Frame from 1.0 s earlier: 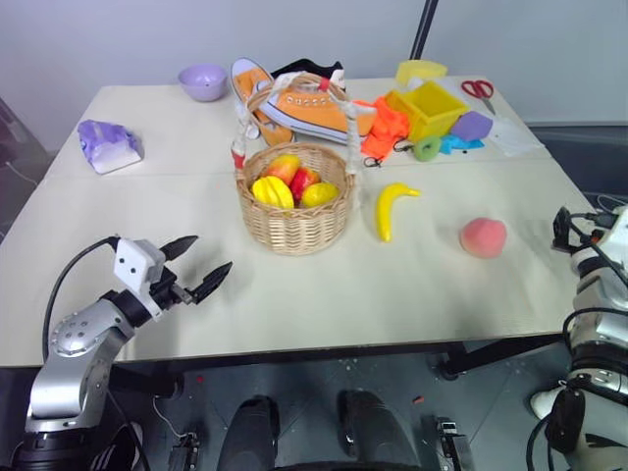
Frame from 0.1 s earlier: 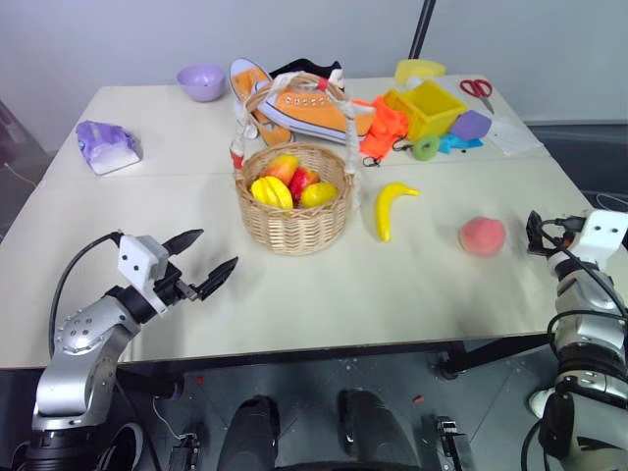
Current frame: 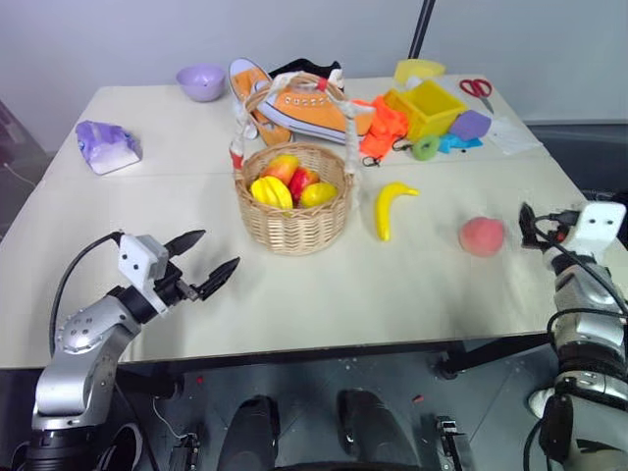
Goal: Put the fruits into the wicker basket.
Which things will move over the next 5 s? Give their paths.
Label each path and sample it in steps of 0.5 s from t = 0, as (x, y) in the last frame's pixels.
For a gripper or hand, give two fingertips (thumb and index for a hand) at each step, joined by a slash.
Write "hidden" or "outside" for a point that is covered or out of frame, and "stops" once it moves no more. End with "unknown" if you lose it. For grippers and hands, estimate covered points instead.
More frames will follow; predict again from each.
pink peach: (486, 237) (486, 237) (486, 237) (486, 237) (488, 238) (342, 176) (317, 203) (320, 208) stops
yellow banana: (391, 205) (391, 205) (391, 205) (391, 205) (391, 205) (391, 205) (391, 205) (391, 205) (391, 205) (391, 205) (399, 196)
left gripper: (206, 231)/(240, 257) (251, 228)/(276, 265) (264, 228)/(284, 270) (264, 243)/(284, 287) (254, 233)/(278, 273) (213, 202)/(247, 230) (219, 201)/(256, 230) (225, 199)/(259, 229) (252, 222)/(278, 261) (250, 230)/(279, 266) (238, 223)/(267, 259)
right gripper: (524, 202)/(570, 207) (466, 228)/(517, 221) (481, 210)/(530, 211) (466, 238)/(510, 225) (464, 234)/(504, 222) (316, 186)/(351, 164) (278, 177)/(310, 149) (369, 227)/(406, 205) (378, 232)/(420, 219) (364, 216)/(402, 210) (382, 216)/(414, 209)
human hand: outside (624, 137)/(620, 138) outside outside (618, 187)/(607, 192) (585, 167)/(573, 173) (609, 202)/(598, 209) (623, 222)/(615, 227) (603, 175)/(594, 183) (597, 174)/(587, 182) (595, 179)/(585, 186)

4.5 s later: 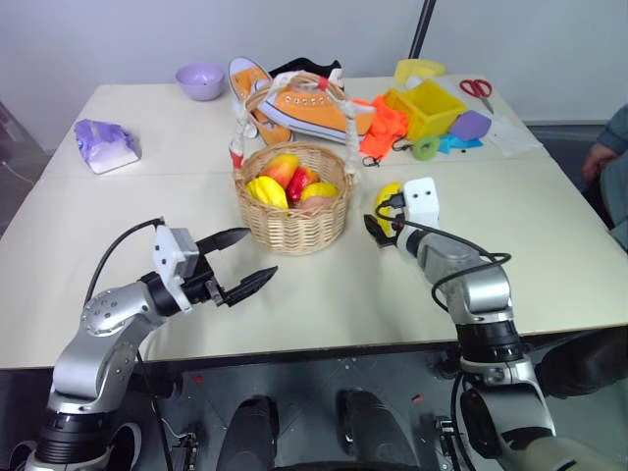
pink peach: (320, 208) (320, 208) (320, 208) (320, 208) (320, 208) (320, 208) (333, 204) (356, 197) (406, 182) (453, 203) (499, 224)
yellow banana: (391, 205) (399, 196) (408, 186) (354, 189) (322, 188) (291, 187) (301, 181) (328, 171) (383, 149) (437, 168) (492, 187)
wicker basket: (295, 184) (295, 184) (295, 184) (295, 184) (295, 184) (295, 184) (311, 180) (337, 172) (394, 149) (447, 170) (500, 191)
left gripper: (250, 230)/(279, 266) (238, 223)/(267, 259) (225, 217)/(255, 253) (220, 213)/(252, 245) (221, 212)/(254, 244) (222, 211)/(256, 244) (228, 213)/(261, 246) (236, 214)/(267, 246) (252, 205)/(281, 236) (281, 201)/(306, 234) (310, 197)/(331, 231)
right gripper: (364, 216)/(402, 210) (382, 216)/(414, 209) (401, 216)/(426, 208) (368, 220)/(396, 206) (359, 212)/(390, 194) (350, 204)/(385, 183) (364, 174)/(395, 155) (389, 168)/(406, 149) (448, 153)/(456, 133) (500, 176)/(513, 166) (552, 200)/(570, 199)
human hand: (597, 174)/(587, 182) (595, 179)/(585, 186) (594, 184)/(584, 190) (598, 183)/(586, 190) (609, 190)/(599, 196) (621, 196)/(611, 202) outside outside outside outside (610, 182)/(600, 188)

